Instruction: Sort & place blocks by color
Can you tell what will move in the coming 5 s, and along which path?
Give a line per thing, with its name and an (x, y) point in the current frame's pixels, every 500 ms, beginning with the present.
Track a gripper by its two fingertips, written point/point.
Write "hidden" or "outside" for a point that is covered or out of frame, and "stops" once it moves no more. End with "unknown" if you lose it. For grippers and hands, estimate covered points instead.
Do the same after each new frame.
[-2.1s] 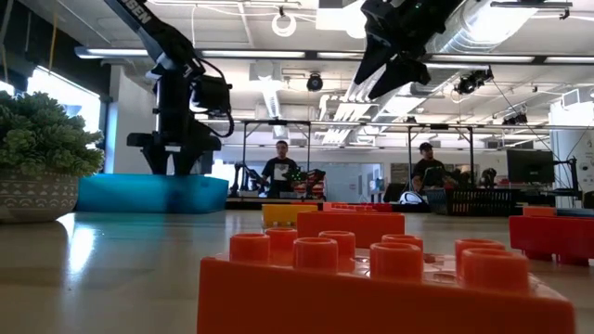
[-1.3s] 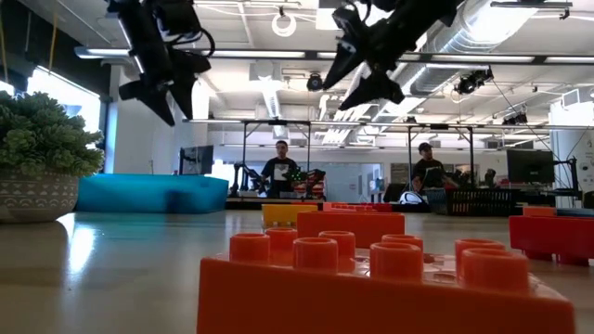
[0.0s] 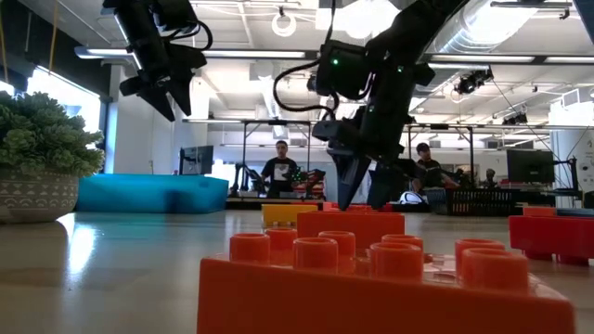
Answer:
orange toy block: (355, 213) (357, 213) (359, 189) (407, 146) (500, 120) (562, 112) hidden hidden hidden hidden hidden
robot's left gripper: (175, 118)/(189, 113) (175, 118)/(189, 113) (178, 117)/(190, 113) (179, 117)/(190, 113) (188, 114)/(200, 106) (214, 93)/(226, 79) (243, 58)/(253, 35) (251, 60)/(261, 34) (260, 106)/(273, 82) (265, 123)/(274, 109) (271, 125)/(274, 118)
robot's right gripper: (342, 212)/(367, 220) (352, 221)/(365, 225) (350, 194)/(364, 200) (396, 150)/(412, 157) (485, 117)/(499, 124) outside outside outside outside outside outside

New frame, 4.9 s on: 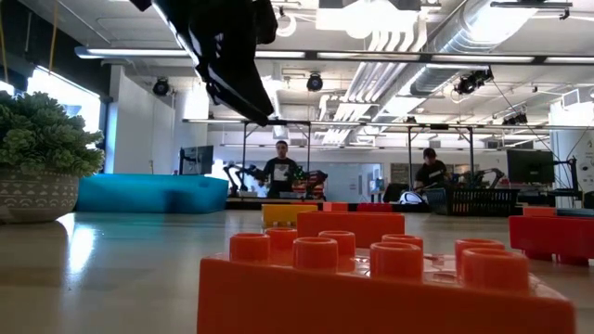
yellow toy block: (290, 217) (290, 217) (290, 217) (290, 217) (290, 215) (293, 197) (321, 125) (329, 106) (342, 115) (383, 145) (431, 154)
robot's left gripper: (270, 124)/(274, 116) (274, 142)/(279, 138) (275, 193)/(276, 197) (285, 206)/(286, 213) (281, 222)/(281, 226) (289, 195)/(286, 197) (315, 126)/(315, 125) (324, 107)/(326, 107) (320, 110)/(325, 109) (309, 114)/(319, 113) (305, 117)/(316, 116)
robot's right gripper: outside outside (508, 131)/(541, 143) (493, 129)/(528, 143) (451, 116)/(487, 135) (393, 111)/(428, 131) (338, 104)/(364, 126) (330, 97)/(345, 114) (337, 108)/(343, 115) (380, 144)/(385, 148) (434, 151)/(439, 151)

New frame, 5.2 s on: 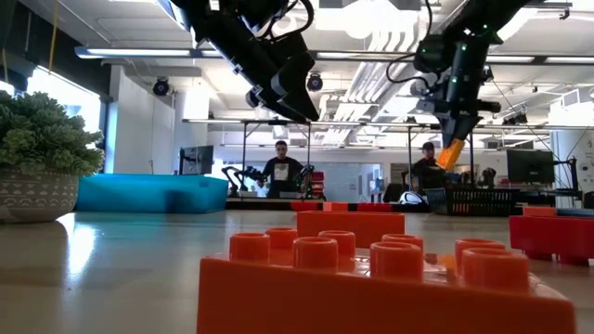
yellow toy block: (451, 154) (457, 165) (463, 176) (466, 181) hidden hidden hidden hidden hidden hidden hidden
robot's left gripper: (305, 117)/(316, 116) (303, 116)/(314, 116) (303, 116)/(314, 117) (302, 117)/(313, 118) (288, 128)/(297, 130) (260, 105)/(266, 103) (225, 107)/(225, 100) (215, 97)/(205, 87) (191, 84)/(178, 64) (141, 67)/(130, 32) (108, 53)/(94, 10)
robot's right gripper: (447, 149)/(453, 149) (460, 153)/(466, 152) (462, 174)/(469, 172) (461, 179)/(472, 175) (453, 166)/(467, 164) (423, 133)/(439, 138) (373, 87)/(389, 100) (377, 68)/(394, 84) (382, 55)/(396, 74) outside/(354, 6) outside

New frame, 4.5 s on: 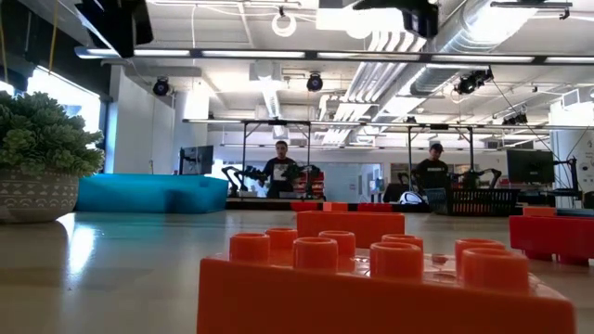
orange toy block: (351, 232) (351, 232) (351, 232) (351, 231) (353, 227) (348, 230) (359, 220) (382, 199) (458, 127) hidden hidden
robot's left gripper: (141, 67)/(130, 32) (108, 53)/(94, 10) (118, 55)/(111, 15) (127, 57)/(122, 20) (129, 56)/(124, 18) (130, 54)/(125, 16) (130, 54)/(125, 15) (159, 55)/(151, 26) (195, 65)/(190, 50) (199, 69)/(196, 55) (196, 70)/(196, 53)
robot's right gripper: outside/(354, 6) outside (347, 88)/(347, 120) (370, 185)/(363, 198) (367, 216)/(362, 225) (368, 222)/(362, 231) (355, 244)/(352, 247) (393, 224)/(395, 230) (451, 122)/(460, 134) outside outside

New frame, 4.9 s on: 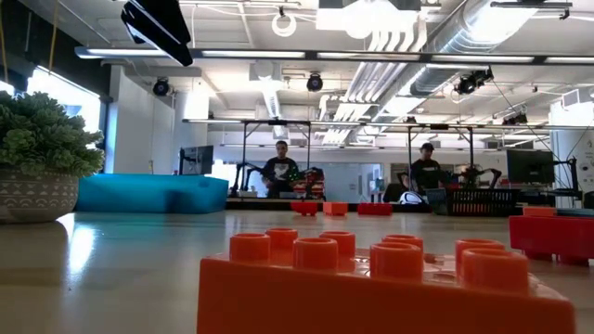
yellow toy block: hidden hidden hidden hidden hidden hidden hidden hidden (117, 131) (214, 105) (251, 92)
robot's left gripper: (197, 69)/(196, 53) (195, 70)/(198, 52) (175, 65)/(170, 40) (66, 15)/outside outside outside outside outside (169, 142)/(152, 141) (223, 130)/(213, 131) (274, 90)/(266, 94)
robot's right gripper: outside outside outside outside outside outside outside outside (472, 90)/(505, 120) (326, 49)/(353, 86) (305, 58)/(327, 93)

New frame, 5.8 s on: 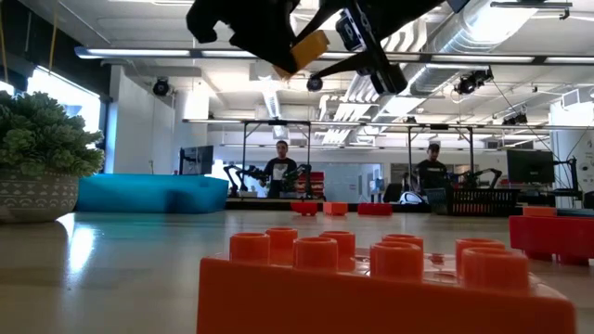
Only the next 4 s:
yellow toy block: (301, 54) (329, 89) (357, 124) (411, 150) (439, 152) (448, 161) (454, 174) hidden hidden
robot's left gripper: (304, 67)/(298, 71) (310, 65)/(302, 73) (306, 75)/(302, 82) (293, 92)/(294, 98) (292, 99)/(294, 103) (301, 133)/(305, 134) (307, 156)/(310, 158) (305, 156)/(309, 157) (298, 160)/(303, 161)
robot's right gripper: (292, 48)/(308, 78) (299, 64)/(305, 73) (346, 128)/(354, 133) (408, 161)/(416, 161) (438, 158)/(445, 156) (452, 161)/(458, 159) (453, 178)/(460, 176) (450, 184)/(461, 180) (440, 182)/(453, 179)

